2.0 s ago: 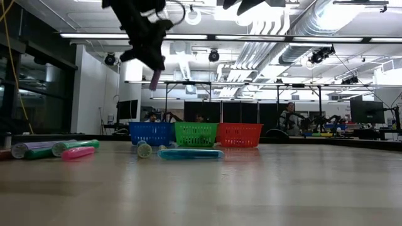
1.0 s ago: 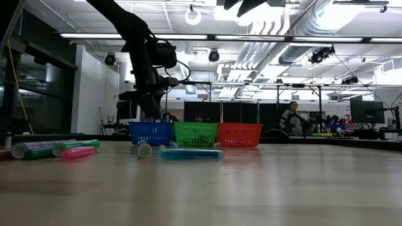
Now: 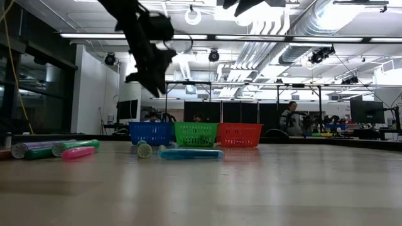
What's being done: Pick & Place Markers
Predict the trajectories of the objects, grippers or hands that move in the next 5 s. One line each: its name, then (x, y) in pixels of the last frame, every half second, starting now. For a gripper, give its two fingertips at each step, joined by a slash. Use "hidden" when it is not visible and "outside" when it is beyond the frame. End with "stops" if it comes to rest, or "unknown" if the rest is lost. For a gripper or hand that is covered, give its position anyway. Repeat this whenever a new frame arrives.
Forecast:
blue highlighter: (190, 154) (190, 154) (190, 154) (190, 154) (190, 154) (190, 154) (191, 154) (192, 154) (192, 154) (197, 151) (206, 139)
robot's left gripper: (159, 97)/(165, 94) (147, 62)/(150, 58) (130, 38)/(132, 33) (112, 44)/(113, 37) (91, 53)/(92, 45) (83, 52)/(83, 42) stops
robot's right gripper: (225, 9)/(234, 16) (194, 9)/(199, 21) (170, 4)/(176, 20) (173, 72)/(175, 80) (193, 132)/(183, 131) (217, 161)/(206, 157) (227, 174)/(215, 168) (226, 178)/(225, 177) (223, 177)/(222, 177) (215, 164)/(214, 163) (219, 138)/(219, 138)

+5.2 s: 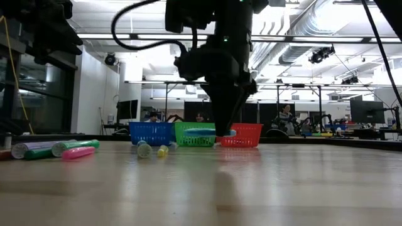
blue highlighter: (209, 132) (217, 125) (225, 117) (233, 110) (235, 124) hidden hidden hidden hidden hidden hidden
robot's left gripper: (82, 54)/(83, 45) (79, 57)/(80, 49) (79, 58)/(80, 50) (78, 59)/(79, 51) (75, 61)/(76, 54) (73, 63)/(74, 55) (73, 63)/(74, 55) (70, 65)/(71, 57) (70, 64)/(71, 57) (62, 68)/(62, 60) (62, 68)/(62, 60)
robot's right gripper: (223, 135)/(224, 135) (232, 124)/(233, 124) (227, 97)/(228, 97) (231, 111)/(232, 112) (236, 124)/(237, 125) (241, 129)/(242, 129) (239, 129)/(243, 129) (231, 121)/(239, 122) (212, 77)/(219, 82) (199, 59)/(206, 65) (178, 30)/(185, 39)

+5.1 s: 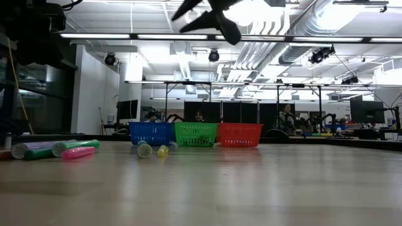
yellow highlighter: (163, 151) (163, 151) (163, 151) (163, 151) (163, 151) (163, 151) (163, 151) (163, 151) (171, 151) (174, 151) (175, 151)
robot's left gripper: (62, 68)/(62, 60) (62, 68)/(63, 60) (61, 68)/(61, 60) (60, 69)/(61, 61) (60, 69)/(60, 61) (57, 71)/(57, 63) (54, 72)/(54, 65) (54, 73)/(54, 65) (51, 74)/(51, 67) stops
robot's right gripper: (172, 21)/(178, 31) (167, 18)/(173, 28) (147, 21)/(155, 29) (129, 28)/(138, 36) (129, 78)/(140, 84) (147, 107)/(163, 112) (156, 125)/(182, 130) (157, 146)/(184, 149) (177, 157)/(204, 156) (183, 158)/(204, 155) (181, 161)/(193, 158)

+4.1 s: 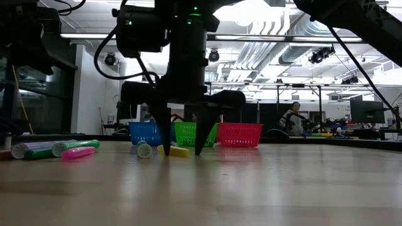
yellow highlighter: (173, 151) (174, 151) (175, 151) (175, 151) (176, 150) (179, 147) (188, 84) (210, 51) (215, 51) (227, 71) (234, 85)
robot's right gripper: (178, 158)/(205, 156) (184, 158)/(204, 154) (181, 167)/(191, 165) (186, 175)/(188, 174) (186, 174)/(188, 174) (186, 149)/(188, 149) (194, 88)/(195, 89) (213, 54)/(214, 54) (216, 46)/(217, 45) (230, 72)/(231, 72) (238, 86)/(239, 86)

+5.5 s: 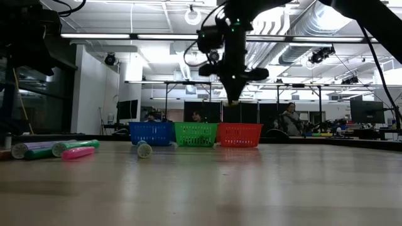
robot's left gripper: (52, 75)/(53, 68) (51, 75)/(53, 68) (52, 76)/(54, 69) (52, 76)/(54, 69) (52, 75)/(54, 68) (54, 74)/(56, 67) (71, 78)/(75, 69) (82, 88)/(88, 78) (101, 110)/(111, 101) (123, 113)/(138, 108) (136, 127)/(152, 124)
robot's right gripper: (233, 103)/(235, 103) (236, 127)/(238, 127) (235, 131)/(237, 131) (234, 130)/(239, 131) (231, 114)/(236, 115) (239, 83)/(244, 84) (278, 77)/(283, 77) (315, 79)/(321, 80) (340, 93)/(344, 92) (349, 96)/(352, 96) (348, 95)/(351, 96)

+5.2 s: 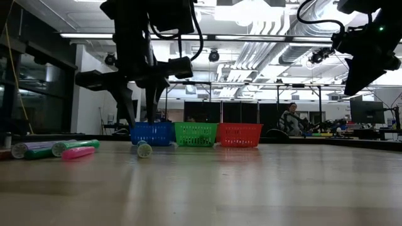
thick pale yellow marker: (144, 149) (142, 149) (141, 149) (138, 149) (138, 144) (145, 133) (152, 121) (163, 94) (165, 80) (160, 92) (156, 111)
robot's left gripper: (135, 127)/(152, 125) (131, 128)/(149, 126) (136, 148)/(154, 147) (127, 159)/(145, 158) (116, 168)/(124, 169) (115, 172)/(122, 172) (140, 136)/(145, 137) (159, 97)/(164, 97) (161, 80)/(166, 79) (156, 95)/(160, 95) (148, 120)/(152, 119)

